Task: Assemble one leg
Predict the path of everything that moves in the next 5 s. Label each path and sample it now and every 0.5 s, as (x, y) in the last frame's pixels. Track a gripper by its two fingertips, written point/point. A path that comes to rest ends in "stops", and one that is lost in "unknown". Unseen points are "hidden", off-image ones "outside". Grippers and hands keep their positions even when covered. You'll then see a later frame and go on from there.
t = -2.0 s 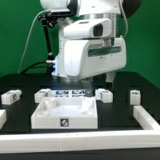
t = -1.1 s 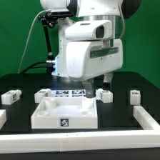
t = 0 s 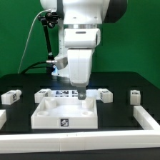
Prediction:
white square tabletop: (66, 112) (66, 112) (66, 112) (66, 112) (66, 112) (66, 112) (66, 112) (65, 111) (72, 113) (83, 116) (91, 117)
gripper: (82, 98)/(83, 90) (81, 98)/(81, 90) (80, 99)/(80, 91) (74, 96)/(75, 88) (72, 100)/(73, 92) (65, 106)/(67, 98) (64, 105)/(66, 100) (65, 103)/(65, 102) (67, 103)/(67, 103) (76, 107)/(76, 106) (78, 107)/(78, 106)

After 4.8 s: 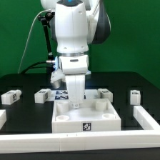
white square tabletop: (85, 116) (99, 118) (108, 120) (110, 120) stops
gripper: (76, 107)/(76, 106) (87, 108)/(86, 108) (96, 111)/(96, 110) (98, 113)/(96, 109) (98, 116)/(95, 107) (99, 111)/(97, 103) (105, 101)/(108, 93) (102, 100)/(114, 93) (119, 94)/(139, 90) (123, 93)/(145, 91) (123, 92)/(144, 90)

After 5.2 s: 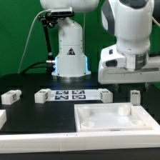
white table leg with tags: (135, 97) (135, 97) (135, 97) (135, 97) (136, 97) (134, 91) (136, 79) (136, 77) (136, 72) (139, 79) (139, 81)
gripper: (121, 92)/(143, 90) (124, 90)/(145, 90) (125, 96)/(145, 96) (128, 96)/(144, 96) (131, 96)/(140, 96) (129, 92)/(138, 91) (129, 75)/(138, 75) (131, 80)/(141, 79) (129, 71)/(139, 69) (131, 80)/(141, 78) (132, 81)/(142, 79)

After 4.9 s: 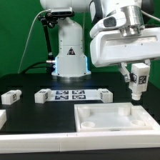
white table leg with tags: (139, 81) (138, 82) (142, 98) (139, 108) (136, 110) stops
gripper: (132, 80)/(142, 79) (131, 82)/(141, 81) (135, 98)/(146, 96) (131, 109)/(142, 107) (129, 110)/(140, 109) (122, 112)/(146, 108) (122, 109)/(147, 105) (126, 103)/(151, 99) (123, 105)/(148, 97) (126, 104)/(146, 98) (130, 103)/(143, 100)

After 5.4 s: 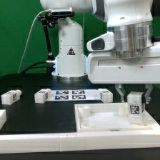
white table leg with tags: (136, 110) (138, 111) (138, 111) (139, 112) (139, 112) (139, 112) (138, 112) (139, 112) stops
gripper: (129, 102)/(142, 102) (133, 101)/(142, 104) (133, 101)/(141, 105) (125, 103)/(150, 106) (124, 106)/(154, 105) (125, 108)/(150, 106) (131, 107)/(144, 107) (132, 106)/(143, 108) (136, 106)/(141, 109) (132, 104)/(147, 111) (127, 106)/(155, 108)

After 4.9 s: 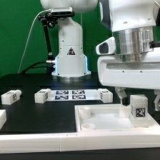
gripper: (128, 105)/(154, 108) (125, 108)/(156, 107) (131, 108)/(151, 107) (132, 108)/(146, 107) (134, 107)/(143, 109) (135, 106)/(139, 109) (132, 105)/(148, 110) (127, 107)/(157, 108) (125, 109)/(156, 108) (132, 109)/(147, 109) (129, 109)/(143, 109)

